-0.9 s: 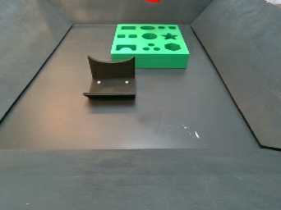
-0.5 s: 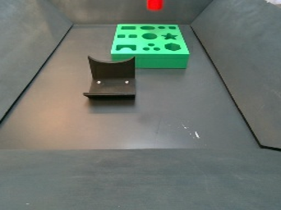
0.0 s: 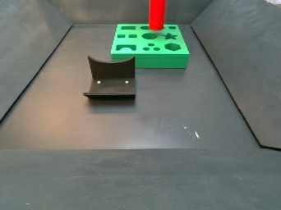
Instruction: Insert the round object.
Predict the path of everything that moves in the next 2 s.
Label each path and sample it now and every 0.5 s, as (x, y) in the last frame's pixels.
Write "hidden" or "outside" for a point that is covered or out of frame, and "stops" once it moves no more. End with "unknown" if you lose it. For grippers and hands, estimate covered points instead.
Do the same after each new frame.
red cylinder peg: (157, 14) (156, 18) (154, 19) (151, 19) (149, 19)

